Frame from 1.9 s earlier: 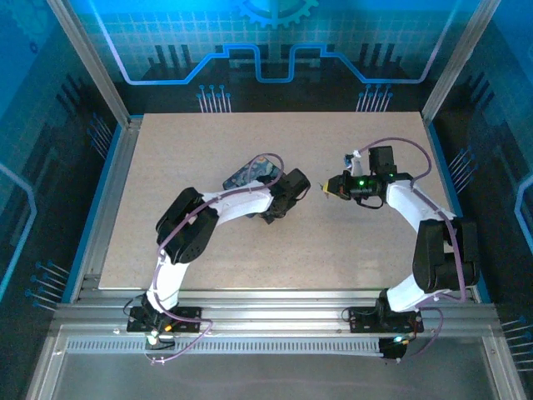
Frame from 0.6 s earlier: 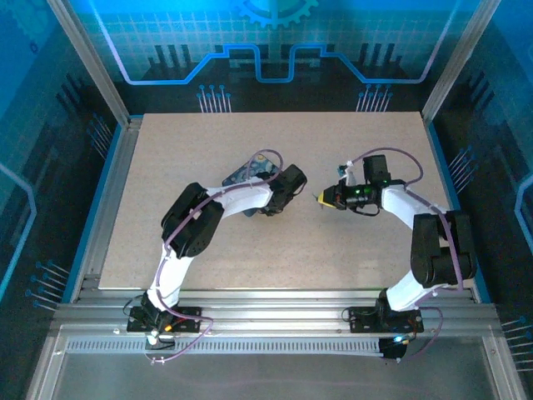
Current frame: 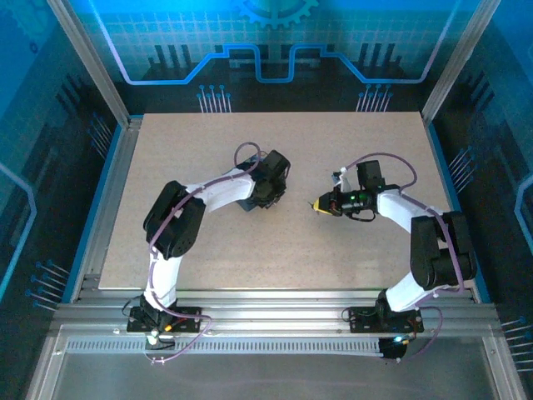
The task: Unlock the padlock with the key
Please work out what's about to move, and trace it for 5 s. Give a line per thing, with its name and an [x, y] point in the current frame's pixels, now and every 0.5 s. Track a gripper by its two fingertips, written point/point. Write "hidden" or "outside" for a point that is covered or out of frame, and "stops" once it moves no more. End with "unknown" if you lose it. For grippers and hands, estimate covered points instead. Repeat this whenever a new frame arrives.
small brass padlock: hidden [281, 190] [274, 189] [274, 185] [274, 181] [274, 178] stops
silver key on a ring: [312, 205] [297, 198] [294, 197] [291, 192] [287, 187] [284, 185] stops
dark blue patterned box: [252, 181] [257, 177] [252, 176] [254, 174] [256, 171] stops
robot's left gripper: [270, 200]/[276, 195] [278, 192]/[282, 186] [271, 192]/[275, 185] [271, 185]/[275, 178] [273, 181]/[276, 174] stops
robot's right gripper: [315, 207]/[315, 207] [301, 199]/[301, 199] [295, 197]/[295, 197] [291, 188]/[291, 188] [289, 188]/[289, 188] [289, 186]/[289, 186] stops

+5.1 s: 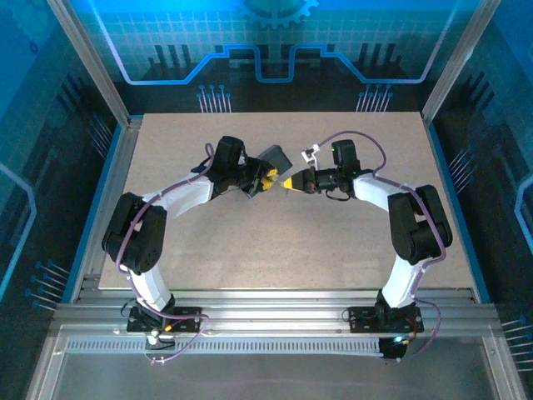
small brass padlock: [272, 177] [272, 177] [272, 176] [270, 176] [269, 176] [267, 175] [264, 176] [266, 181] [266, 188] stops
silver key on a ring: [281, 183] [281, 182] [277, 182] [276, 179] [275, 178] [272, 177] [269, 178] [272, 182] [272, 190] stops
dark blue patterned box: [255, 169] [255, 169] [254, 168] [253, 168] [252, 168] [251, 168] [247, 169] [248, 174] stops
robot's left gripper: [272, 180]/[275, 173] [272, 180]/[275, 172] [272, 179]/[275, 172] [270, 179]/[273, 172] [270, 179]/[273, 172] [269, 178]/[272, 171] [266, 178]/[269, 171] [267, 184]/[270, 176] [266, 190]/[269, 183] stops
robot's right gripper: [285, 185]/[285, 185] [284, 184]/[284, 184] [281, 184]/[281, 184] [280, 179]/[280, 179] [277, 179]/[277, 179] [274, 176]/[274, 176] [270, 177]/[270, 177] [277, 175]/[281, 175] [288, 185]/[293, 181] [281, 189]/[285, 190] [276, 193]/[278, 194]

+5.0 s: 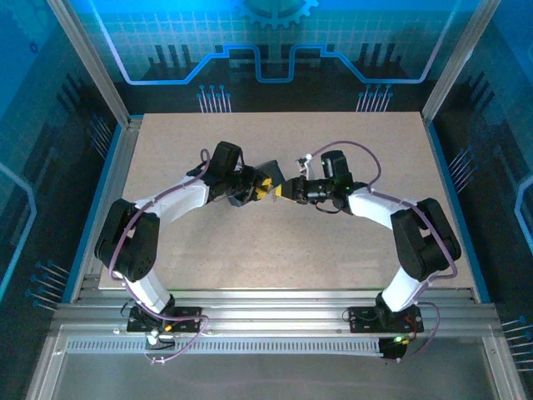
silver key on a ring: [273, 192] [271, 191] [270, 192] [270, 193] [269, 195] stops
robot's left gripper: [266, 190]/[269, 183] [266, 190]/[269, 183] [265, 191]/[268, 183] [265, 192]/[268, 185] [263, 195]/[266, 187] [261, 194]/[264, 187] [259, 200]/[262, 192] [262, 203]/[265, 195] [264, 200]/[267, 192] stops
robot's right gripper: [277, 192]/[279, 194] [274, 192]/[275, 192] [273, 193]/[273, 193] [271, 194]/[271, 194] [270, 195]/[270, 195] [268, 192]/[268, 192] [266, 197]/[266, 197] [260, 202]/[260, 202] [268, 192]/[270, 191] [272, 200]/[276, 200] [271, 198]/[272, 199]

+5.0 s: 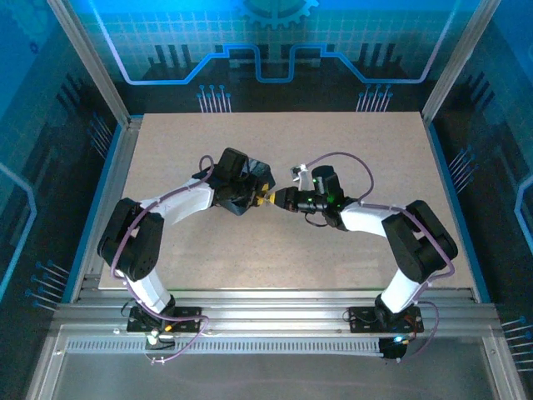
robot's right gripper: [271, 198]/[272, 198] [269, 199]/[269, 199] [268, 200]/[270, 199] [268, 199]/[268, 199] [267, 201]/[267, 201] [261, 207]/[261, 206] [278, 190]/[282, 188] [269, 195]/[273, 198] [272, 193]/[275, 195] [273, 192]/[273, 192] [271, 192]/[271, 192]

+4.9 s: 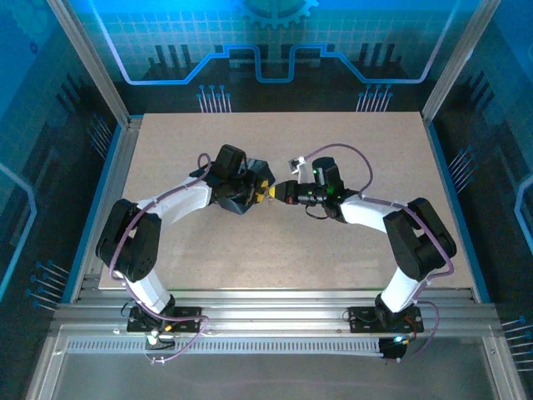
robot's right gripper: [271, 192]/[271, 192] [271, 193]/[271, 193] [269, 195]/[270, 195] [268, 194]/[268, 194] [267, 195]/[267, 195] [260, 205]/[261, 204] [277, 197]/[280, 191] [267, 200]/[268, 193] [268, 198]/[269, 191] [268, 197]/[268, 191] [266, 193]/[267, 191]

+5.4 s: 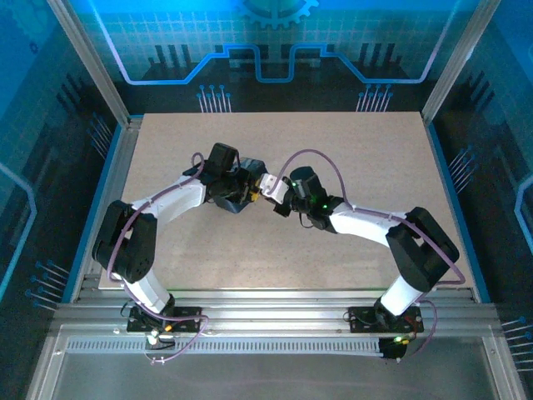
robot's right gripper: [265, 192]/[266, 192] [259, 192]/[261, 191] [258, 191]/[259, 191] [257, 190]/[258, 190] [261, 186]/[265, 187] [264, 182]/[271, 180] [266, 205]/[269, 197] [263, 198]/[264, 190] [259, 197]/[260, 191] [257, 195]/[257, 194] [254, 191]/[254, 191]

